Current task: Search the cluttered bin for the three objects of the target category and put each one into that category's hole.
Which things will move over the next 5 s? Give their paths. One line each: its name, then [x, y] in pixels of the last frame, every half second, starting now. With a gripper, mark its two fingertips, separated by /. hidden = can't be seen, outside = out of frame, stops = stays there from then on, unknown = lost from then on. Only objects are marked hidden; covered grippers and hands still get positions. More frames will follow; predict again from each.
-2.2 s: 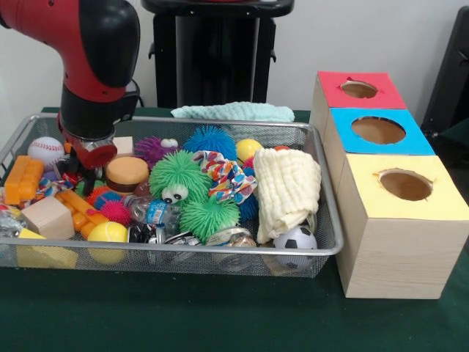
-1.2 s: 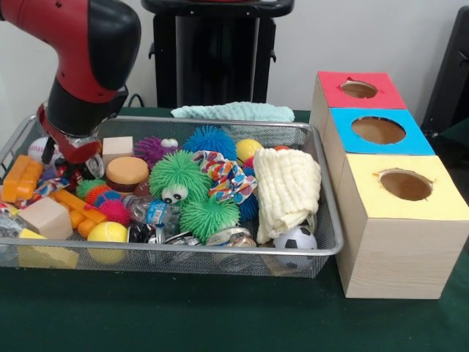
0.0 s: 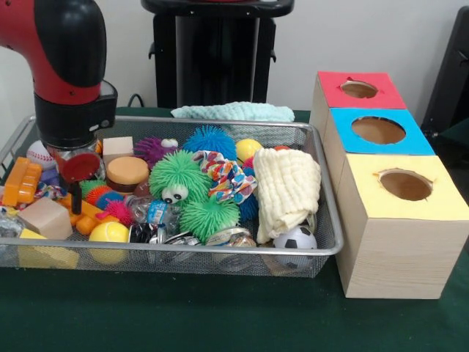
gripper: [72, 206]/[61, 191] [91, 225]/[80, 210] [89, 227]/[77, 212] [85, 229]/[72, 215] [81, 241]/[61, 228] [91, 244]/[66, 229] [88, 239]/[62, 224] [64, 240]/[38, 225] [15, 244]/outside [23, 243]/outside [28, 242]/[2, 229]

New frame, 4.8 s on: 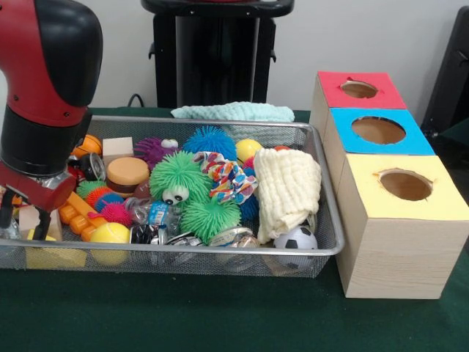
yellow cheese wedge: [52, 252] [52, 252] [49, 248] [48, 247] [48, 247] [48, 247] [51, 244] [50, 245] [50, 245] [54, 241] [59, 227]
wooden cube: [40, 224] [41, 225] [45, 223] [47, 221] [48, 221] [53, 217] [59, 214] [62, 213] [63, 213] [67, 212] [57, 217]
gripper: [28, 242]/[3, 228] [29, 246]/[3, 232] [21, 253]/outside [22, 255]/outside [22, 254]/outside [23, 250]/[4, 236] [56, 250]/[40, 236] [59, 254]/[49, 246] [58, 254]/[50, 246] [64, 249]/[53, 241] [67, 238]/[55, 229]

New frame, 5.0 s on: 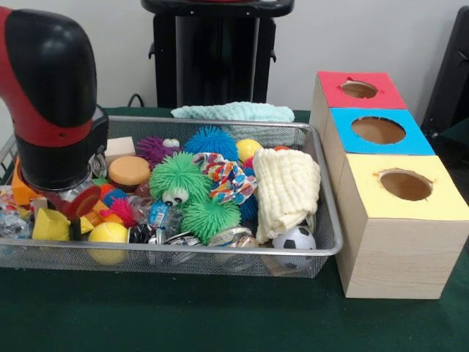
yellow cheese wedge: [59, 227] [65, 200] [78, 170] [93, 168] [101, 174] [100, 176] stops
wooden cube: [57, 217] [53, 227] [51, 231] stops
gripper: [67, 238]/[55, 229] [69, 214]/[56, 205] [87, 180]/[73, 170] [100, 172]/[89, 162] [113, 185]/[102, 173] [121, 175]/[107, 159] [117, 174]/[101, 156] [82, 195]/[63, 174] [73, 200]/[52, 177] [98, 220]/[75, 198] [118, 234]/[95, 214]

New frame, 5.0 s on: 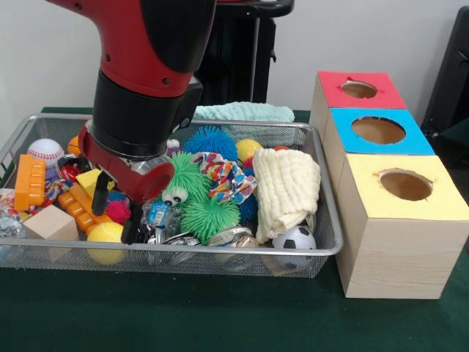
yellow cheese wedge: [101, 178] [101, 178] [101, 178] [101, 178] [101, 178] [101, 180] [114, 191] stops
crushed clear plastic bottle: [155, 213] [155, 213] [155, 213] [155, 213] [155, 213] [162, 213] [189, 224] [187, 226] stops
green puffer ball with eyes: [180, 181] [180, 181] [180, 181] [180, 181] [180, 181] [182, 179] [188, 188] [188, 190] [180, 194] stops
multicoloured scrunchie: [226, 177] [226, 177] [226, 177] [226, 177] [226, 177] [229, 177] [241, 177] stops
gripper: [118, 234]/[95, 214] [123, 240]/[100, 220] [131, 225]/[109, 204] [125, 221]/[105, 201] [100, 217]/[83, 198] [128, 202]/[113, 185] [169, 204]/[160, 185] [167, 215]/[164, 196] [172, 220]/[168, 200] [178, 213]/[173, 192] [179, 214]/[174, 194]

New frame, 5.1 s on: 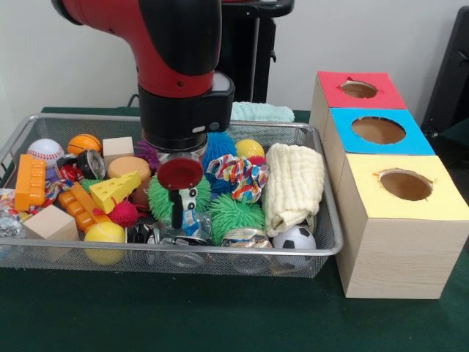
crushed clear plastic bottle: [185, 225] [184, 226] [184, 226] [176, 225] [164, 224] [150, 220] [142, 216] stops
green puffer ball with eyes: [179, 195] [179, 196] [179, 196] [182, 189] [174, 192] [170, 202] [173, 209] [175, 210] stops
crushed black can: [143, 238] [141, 239] [141, 239] [141, 239] [137, 233] [121, 226] [108, 222] stops
yellow tennis ball: [105, 243] [103, 243] [103, 243] [103, 243] [100, 243] [94, 242] [91, 241] stops
multicoloured scrunchie: [240, 177] [239, 177] [239, 177] [238, 178] [228, 178] [216, 180] [209, 182] stops
gripper: [175, 217]/[171, 198] [163, 236]/[158, 218] [166, 233]/[161, 214] [199, 190]/[193, 169] [204, 190]/[197, 169] [179, 248]/[174, 230] [200, 247]/[191, 228] [202, 217]/[193, 197] [160, 208]/[151, 187] [140, 220]/[131, 199] [139, 230]/[130, 208]

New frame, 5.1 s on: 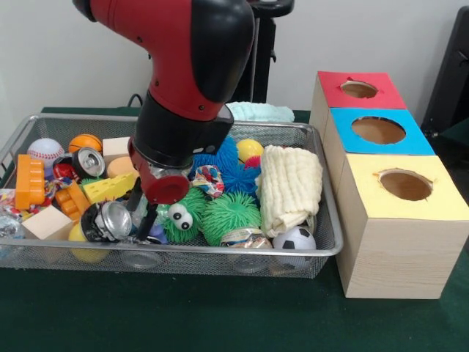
crushed clear plastic bottle: [142, 213] [134, 202] [133, 199] [133, 201] [134, 200] [134, 199] [136, 201] [140, 206] [142, 209] [145, 211] [147, 210]
crushed black can: [106, 222] [89, 202] [89, 206] stops
yellow tennis ball: [89, 241] [89, 241] [94, 242] [95, 243] stops
gripper: [137, 229]/[128, 208] [112, 194]/[105, 170] [98, 182]/[91, 158] [122, 194]/[115, 171] [143, 176]/[136, 152] [121, 164]/[113, 139] [126, 190]/[117, 166] [141, 200]/[133, 177] [133, 206]/[128, 190] [131, 203]/[131, 203] [150, 189]/[150, 189]

